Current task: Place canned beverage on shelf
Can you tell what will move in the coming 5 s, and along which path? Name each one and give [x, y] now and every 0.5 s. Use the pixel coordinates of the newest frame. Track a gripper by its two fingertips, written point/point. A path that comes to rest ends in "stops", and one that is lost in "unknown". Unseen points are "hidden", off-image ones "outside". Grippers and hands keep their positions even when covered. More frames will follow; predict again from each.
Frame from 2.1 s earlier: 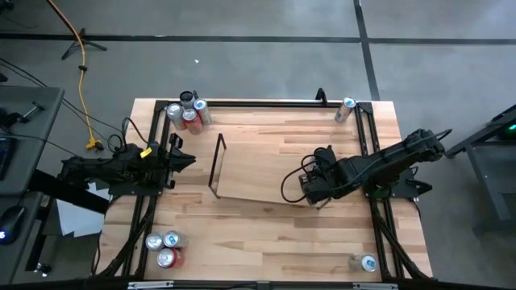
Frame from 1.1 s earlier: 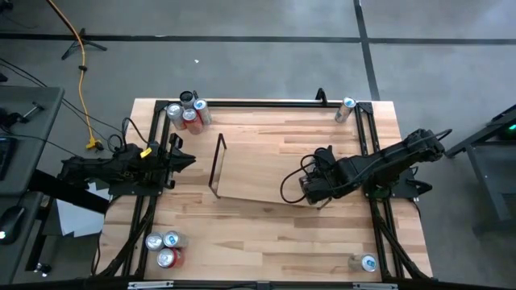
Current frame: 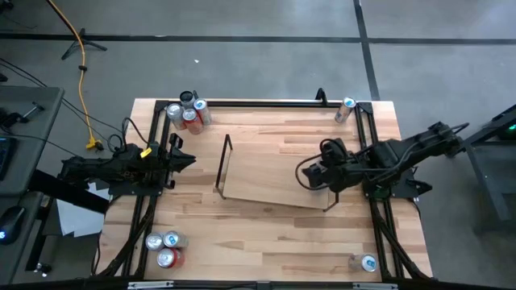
robot's left gripper: [195, 159]/[195, 159] [195, 159]/[195, 159] [195, 159]/[195, 159] [195, 159]/[195, 159] [195, 159]/[195, 159] [195, 159]/[195, 159] [195, 159]/[195, 159] [193, 158]/[193, 158] [185, 136]/[185, 136] [209, 113]/[212, 116] [192, 85]/[204, 90]
robot's right gripper: [303, 169]/[320, 163] [296, 196]/[310, 186] [309, 209]/[318, 199] [320, 195]/[320, 194] [326, 185]/[326, 185] [326, 180]/[326, 180] [297, 189]/[297, 189] [265, 145]/[265, 145] [266, 128]/[266, 128] [288, 127]/[288, 127] [299, 134]/[299, 134]

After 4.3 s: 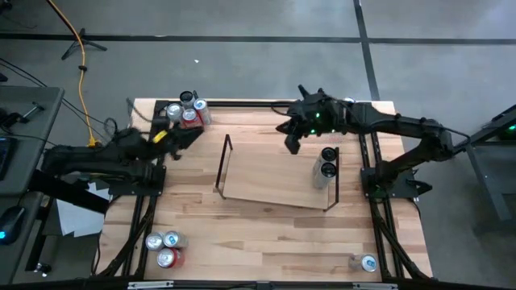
silver can with black top: [191, 106] [191, 106] [191, 106] [191, 106] [191, 106] [191, 106] [191, 106] [191, 105] [193, 97] [202, 90] [241, 108]
robot's left gripper: [205, 127]/[205, 129] [193, 99]/[203, 103] [180, 89]/[193, 92] [179, 95]/[191, 97] [179, 96]/[192, 97] [178, 96]/[191, 96] [181, 98]/[193, 98] [184, 99]/[196, 99] [185, 99]/[194, 100] [190, 72]/[199, 72] [229, 99]/[233, 106]
robot's right gripper: [277, 129]/[277, 129] [301, 128]/[301, 128] [292, 130]/[292, 130] [292, 126]/[292, 126] [290, 132]/[290, 132] [289, 140]/[289, 140] [289, 143]/[289, 143] [289, 141]/[289, 141] [289, 140]/[289, 140] [288, 137]/[288, 137] [293, 118]/[293, 118]

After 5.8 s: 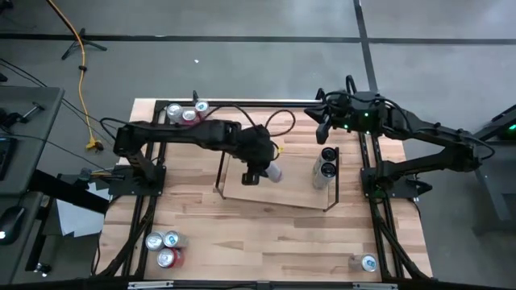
silver can with black top: [268, 168] [255, 170] [247, 171] [244, 173] [244, 173] [244, 173] [244, 173] [244, 173] [252, 176] [264, 178] [274, 179]
robot's left gripper: [268, 159]/[267, 170] [255, 161]/[253, 173] [250, 160]/[249, 172] [245, 162]/[244, 174] [246, 159]/[245, 175] [236, 152]/[235, 169] [232, 157]/[232, 165] [233, 164]/[233, 164] [245, 169]/[245, 169] [256, 171]/[256, 171] [264, 177]/[264, 177]

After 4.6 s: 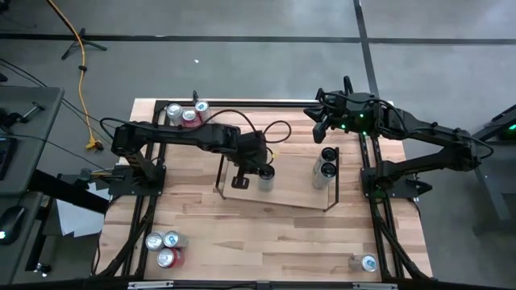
silver can with black top: [266, 178] [276, 179] [286, 180] [296, 181] [296, 181] [296, 181] [296, 181] [298, 184] [302, 190] stops
robot's left gripper: [257, 172]/[257, 172] [266, 178]/[266, 178] [279, 181]/[279, 181] [289, 179]/[289, 179] [266, 147]/[266, 147] [229, 123]/[229, 123] [216, 133]/[216, 133] [216, 136]/[216, 136] [216, 136]/[216, 136] [221, 138]/[221, 138] [221, 138]/[221, 138]
robot's right gripper: [304, 111]/[304, 111] [305, 109]/[305, 109] [305, 109]/[305, 109] [305, 109]/[305, 109] [299, 122]/[299, 122] [280, 157]/[280, 157] [293, 158]/[293, 158] [296, 170]/[296, 170] [299, 177]/[299, 177] [292, 174]/[292, 174] [284, 185]/[284, 185]

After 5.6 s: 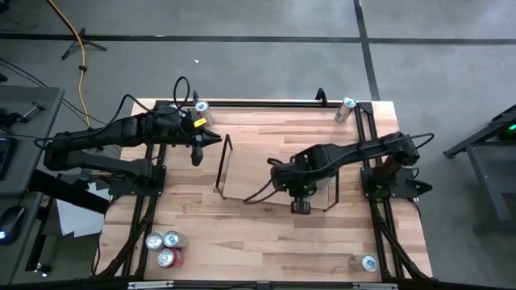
silver can with black top: [306, 193] [308, 193] [313, 193] [319, 193] [320, 193] [321, 193] stops
robot's left gripper: [221, 137]/[221, 137] [220, 136]/[220, 136] [220, 135]/[220, 135] [220, 135]/[220, 135] [220, 135]/[220, 135] [220, 135]/[220, 135] [220, 135]/[220, 135] [220, 134]/[220, 134] [220, 134]/[220, 134] [220, 134]/[220, 134] [216, 126]/[216, 126]
robot's right gripper: [293, 193]/[293, 193] [294, 190]/[294, 190] [307, 188]/[307, 188] [309, 190]/[309, 190] [317, 190]/[317, 190] [308, 189]/[308, 189] [298, 195]/[298, 195] [305, 199]/[305, 199] [312, 200]/[312, 200] [314, 202]/[314, 202] [278, 164]/[278, 164]

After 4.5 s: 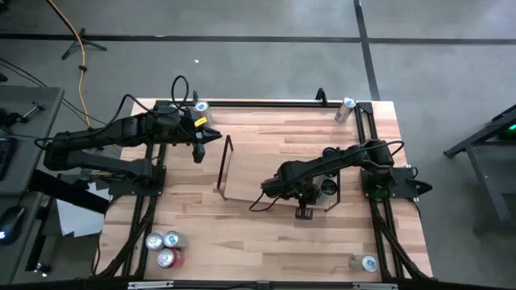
silver can with black top: [325, 193] [324, 193] [324, 193] [324, 193] [324, 192] [324, 188] [324, 181] stops
robot's left gripper: [220, 134]/[220, 134] [216, 126]/[216, 126] [216, 128]/[216, 128] [216, 127]/[216, 127] [216, 127]/[216, 128] [215, 126]/[215, 126] [214, 126]/[214, 126] [206, 125]/[206, 125] [209, 133]/[209, 133] [221, 130]/[221, 130] [212, 99]/[217, 107]
robot's right gripper: [314, 202]/[314, 202] [278, 164]/[278, 164] [311, 191]/[311, 191] [339, 218]/[339, 218] [340, 207]/[340, 207] [337, 201]/[337, 201] [331, 200]/[331, 200] [294, 142]/[294, 142] [274, 127]/[274, 127] [273, 127]/[273, 127] [272, 119]/[276, 111]

